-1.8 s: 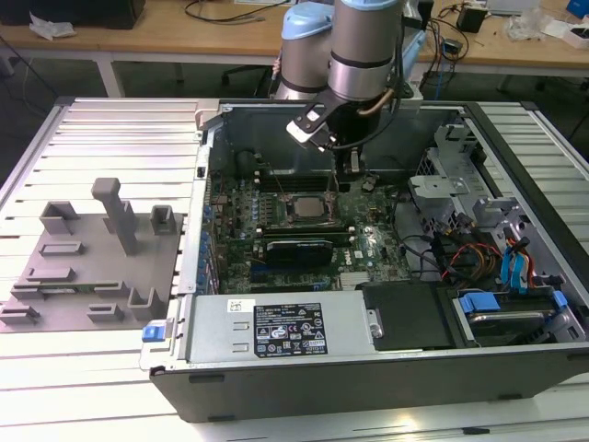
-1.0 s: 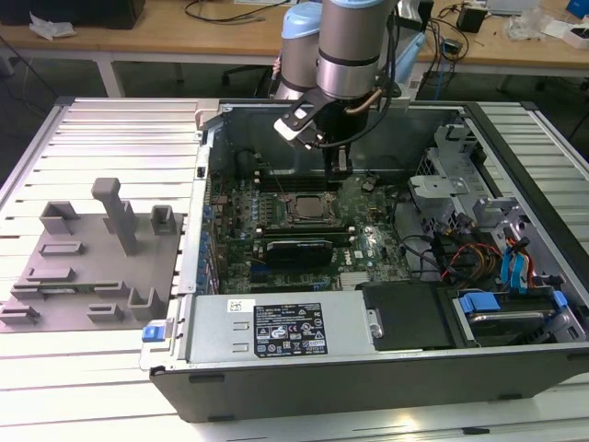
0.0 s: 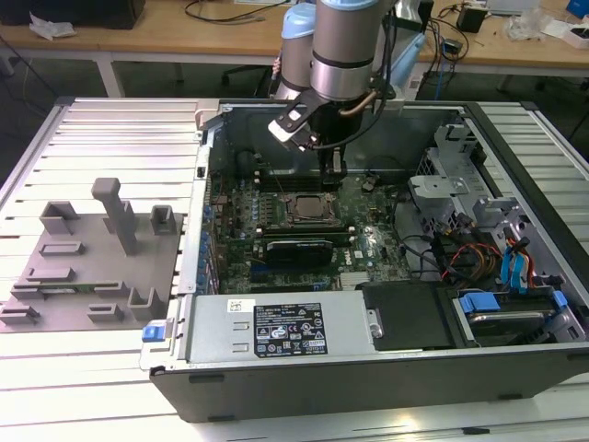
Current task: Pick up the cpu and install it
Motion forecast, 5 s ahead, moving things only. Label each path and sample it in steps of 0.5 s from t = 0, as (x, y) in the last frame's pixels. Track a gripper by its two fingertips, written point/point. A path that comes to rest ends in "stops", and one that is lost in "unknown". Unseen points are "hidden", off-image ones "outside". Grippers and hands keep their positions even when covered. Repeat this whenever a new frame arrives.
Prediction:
gripper: (324, 192)/(324, 192) (320, 194)/(320, 194) (313, 197)/(313, 197) stops

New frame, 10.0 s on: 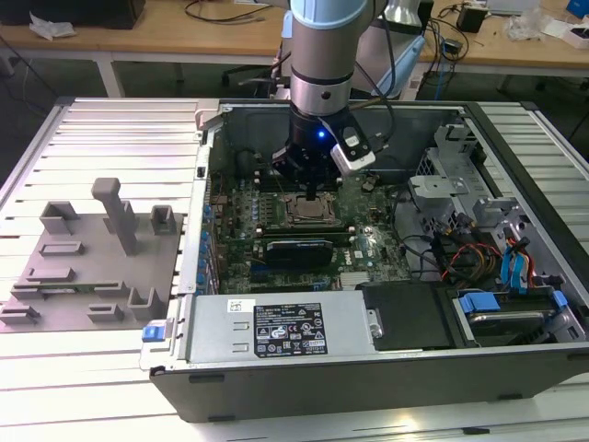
gripper: (310, 199)/(309, 199) (307, 199)/(306, 199) (298, 201)/(298, 201) (298, 202)/(298, 202) (303, 202)/(303, 202) (306, 201)/(306, 201) (307, 193)/(306, 193) stops

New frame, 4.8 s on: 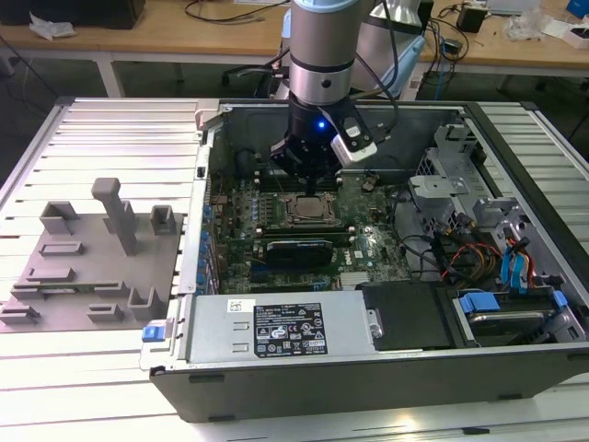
gripper: (310, 193)/(309, 193) (310, 193)/(309, 193) (304, 193)/(304, 193) (300, 193)/(300, 193) (296, 193)/(296, 193) (290, 193)/(289, 193) (284, 193)/(284, 193) (285, 190)/(284, 190) (285, 188)/(284, 188) (280, 188)/(280, 188) (273, 188)/(273, 188)

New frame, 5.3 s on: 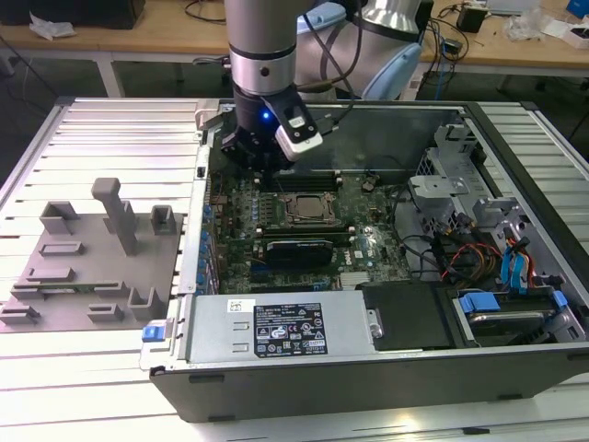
thin metal socket lever: (276, 180) (276, 180) (276, 180) (277, 180) (278, 179) (281, 179) (283, 179) (285, 179) (294, 181) (303, 184) (305, 184)
gripper: (269, 188)/(269, 188) (266, 186)/(265, 186) (264, 180)/(264, 180) (263, 174)/(263, 174) (263, 171)/(262, 171) (263, 171)/(263, 171) (272, 171)/(272, 171) (281, 171)/(280, 171) (287, 171)/(286, 171) stops

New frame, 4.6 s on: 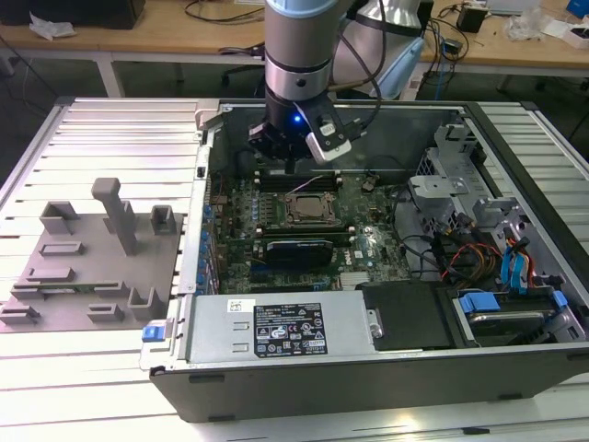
gripper: (289, 171)/(289, 171) (291, 172)/(291, 172) (292, 174)/(292, 174) (297, 178)/(297, 178) (300, 179)/(299, 179) (300, 181)/(299, 181) (300, 181)/(300, 181) (302, 181)/(302, 181) (308, 182)/(308, 182) stops

